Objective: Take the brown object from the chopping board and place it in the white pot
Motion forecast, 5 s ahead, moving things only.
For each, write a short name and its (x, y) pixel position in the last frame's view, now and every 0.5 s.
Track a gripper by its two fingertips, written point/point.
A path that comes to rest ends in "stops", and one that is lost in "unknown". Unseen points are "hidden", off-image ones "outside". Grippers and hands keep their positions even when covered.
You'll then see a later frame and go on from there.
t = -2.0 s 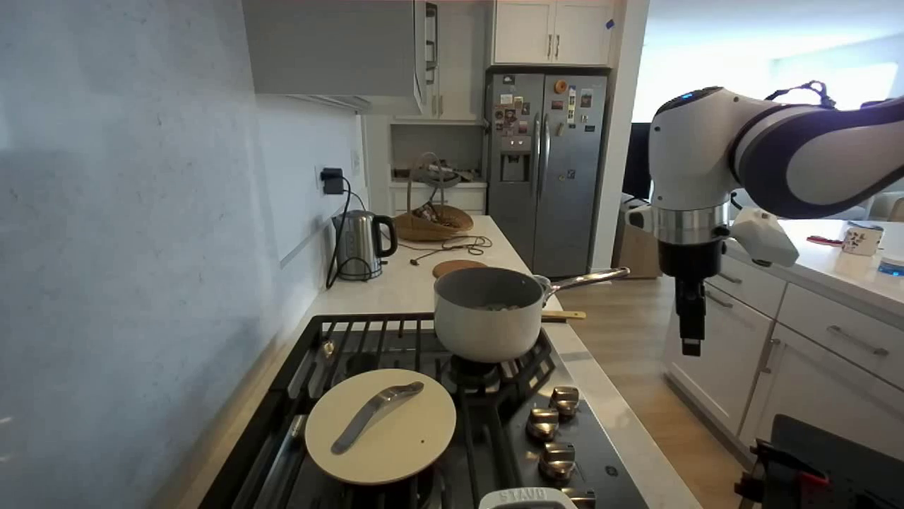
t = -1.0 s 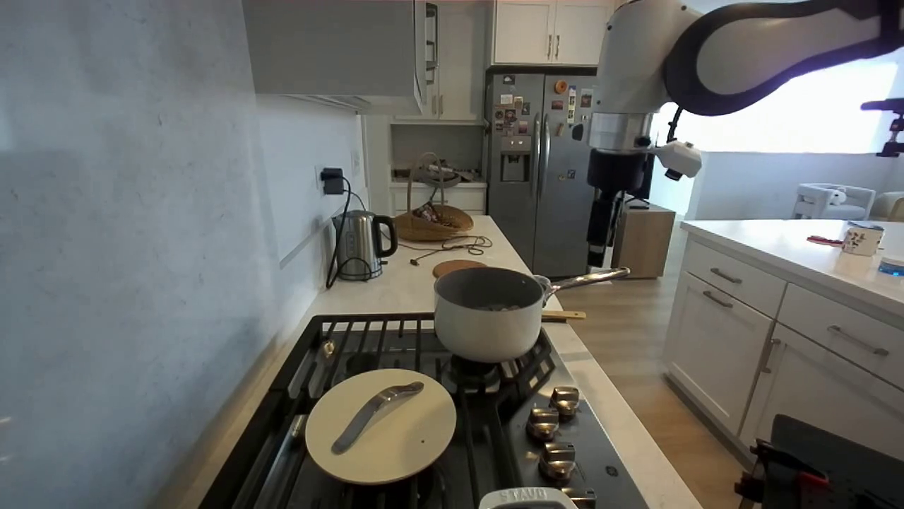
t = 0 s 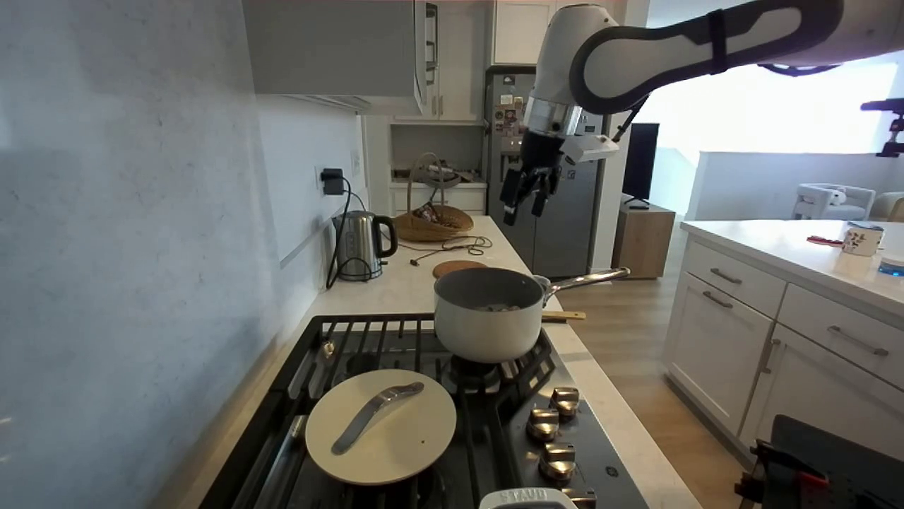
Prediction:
gripper: (533, 215)/(508, 223) (516, 219)/(486, 225) (503, 230)/(473, 236) (495, 243)/(465, 250) (501, 255)/(472, 261) (497, 267)/(469, 273) (492, 274)/(465, 281) (490, 276)/(462, 283) stops

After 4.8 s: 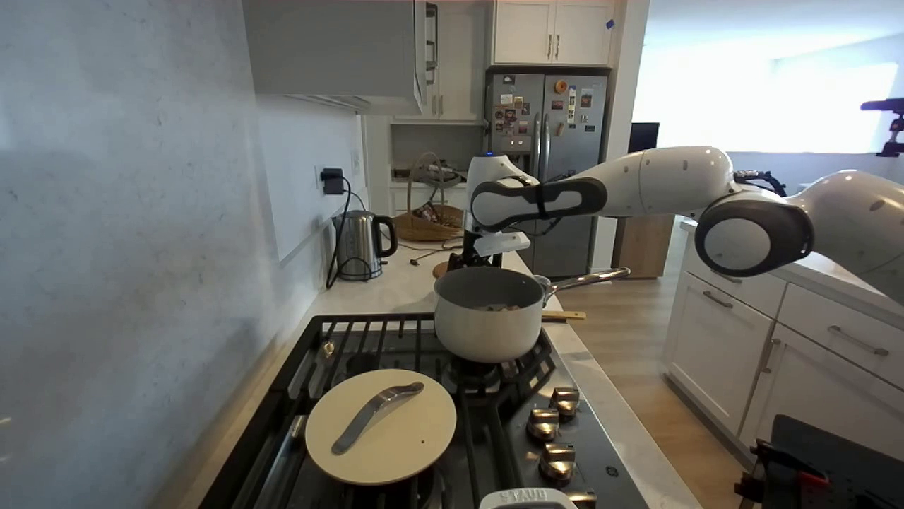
round brown potato: hidden hidden hidden hidden hidden (465, 264) (468, 240) (481, 216) (506, 193) (536, 193) (551, 229)
gripper: (485, 283)/(458, 290) (487, 282)/(462, 289) (483, 288)/(463, 293) (478, 291)/(465, 294) (475, 286)/(462, 289) (471, 266)/(458, 268) (473, 242)/(460, 244) (483, 216)/(471, 217) (510, 193)/(501, 193) (539, 194)/(534, 192) (552, 231)/(550, 231)

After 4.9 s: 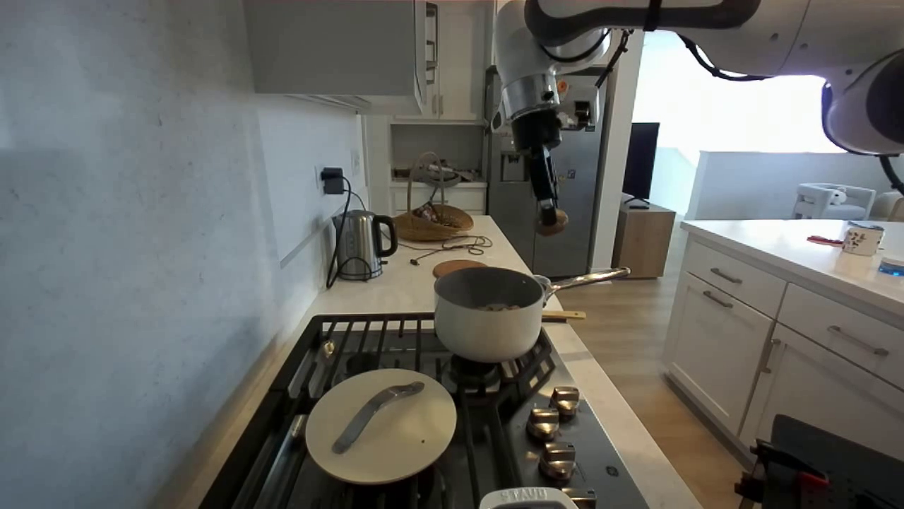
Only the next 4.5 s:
round brown potato: (551, 222) (554, 270) (550, 291) (533, 285) (513, 278) (499, 272) hidden hidden hidden hidden
gripper: (552, 224)/(549, 224) (557, 278)/(556, 282) (551, 292)/(551, 297) (534, 285)/(533, 290) (515, 278)/(512, 283) (500, 270)/(497, 277) (500, 268)/(495, 278) (501, 261)/(494, 276) (516, 242)/(511, 254) (554, 204)/(552, 212)

